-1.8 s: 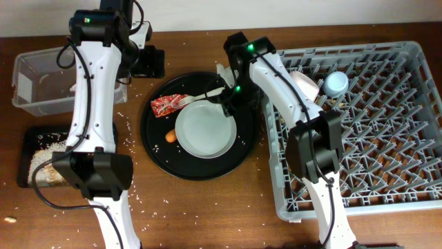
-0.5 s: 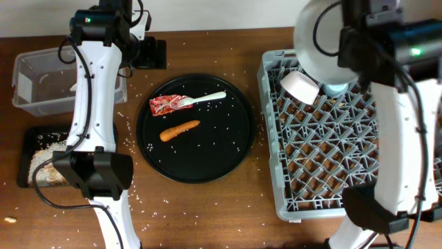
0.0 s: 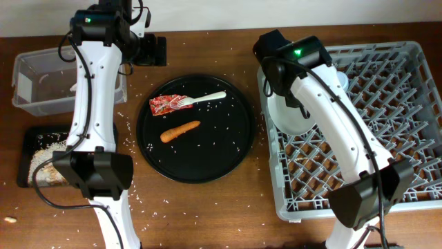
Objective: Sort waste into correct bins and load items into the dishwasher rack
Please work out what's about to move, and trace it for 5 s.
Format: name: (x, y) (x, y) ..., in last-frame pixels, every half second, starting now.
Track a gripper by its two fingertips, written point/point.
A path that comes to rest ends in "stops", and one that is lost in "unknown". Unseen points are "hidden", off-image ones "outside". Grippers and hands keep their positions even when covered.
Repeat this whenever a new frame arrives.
white plate: (294, 106) (295, 99) (300, 95) (316, 105) (329, 112) (328, 121) (325, 121) (318, 119) (306, 105) (288, 97) (285, 97)
robot's right gripper: (323, 92)/(323, 92) (323, 84)/(323, 83) (315, 83)/(330, 79) (299, 82)/(324, 76) (359, 100)/(384, 111) (340, 137)/(358, 145) (343, 141)/(348, 143) (360, 130)/(360, 130) (344, 103)/(344, 103) (328, 95)/(328, 95) (296, 99)/(318, 95)

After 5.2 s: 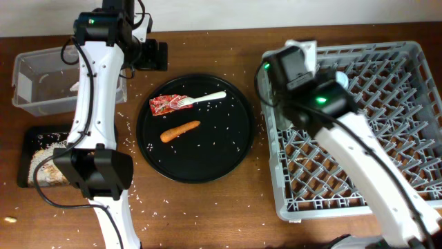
orange carrot: (180, 131) (180, 131) (181, 133) (142, 127) (98, 120) (80, 152) (88, 148) stops
red wrapper: (170, 104) (170, 104) hidden hidden (170, 104) (170, 104) (170, 104) (169, 105) (165, 103) (153, 92) (125, 81)
robot's left gripper: (133, 65)/(166, 65) (164, 107)/(190, 115) (170, 131)/(187, 137) (173, 129)/(177, 131) (96, 109)/(102, 107) (69, 156)/(87, 150) (109, 78)/(143, 79) (167, 87)/(192, 98) (172, 106)/(184, 111) (176, 116)/(176, 116) (142, 72)/(142, 72)
robot's right gripper: (289, 77)/(326, 75) (287, 59)/(329, 59) (287, 65)/(329, 64) (287, 67)/(329, 65) (287, 67)/(329, 65) (287, 67)/(329, 65) (287, 67)/(330, 65) (288, 70)/(330, 68) stops

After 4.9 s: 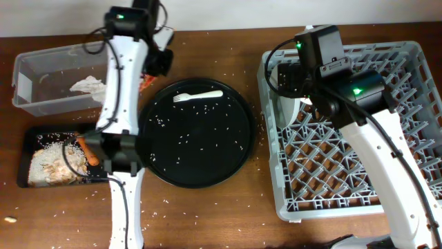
red wrapper: (144, 82) (96, 81) (89, 81) stops
white plastic fork: (198, 96) (198, 96) (198, 96) (198, 96) (198, 97) (201, 107) (202, 110) hidden hidden (334, 89) (322, 151)
robot's left gripper: (160, 74)/(160, 74) (63, 66)/(97, 60) (134, 61)/(164, 65) (115, 68)/(148, 64) (93, 71)/(128, 63) stops
robot's right gripper: (288, 73)/(329, 70) (287, 71)/(329, 69) (259, 69)/(297, 65) (190, 67)/(217, 59) (179, 92)/(200, 87) (184, 107)/(205, 101) (206, 105)/(221, 89) (186, 117)/(192, 105) (192, 111)/(193, 111) (323, 63)/(323, 63) (312, 121)/(343, 125)

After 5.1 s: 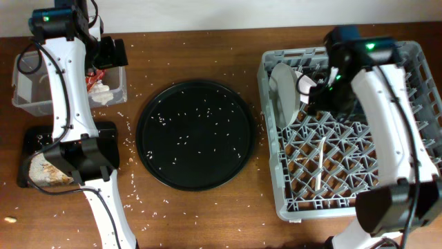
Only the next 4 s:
robot's left gripper: (90, 71)/(125, 64) (90, 71)/(125, 64) (90, 71)/(125, 64) (90, 71)/(125, 64) (89, 34)/(125, 31) (96, 133)/(135, 134) (103, 159)/(142, 159) stops
robot's right gripper: (315, 116)/(347, 119) (353, 87)/(405, 88) (319, 146)/(355, 145) (317, 149)/(352, 148) stops

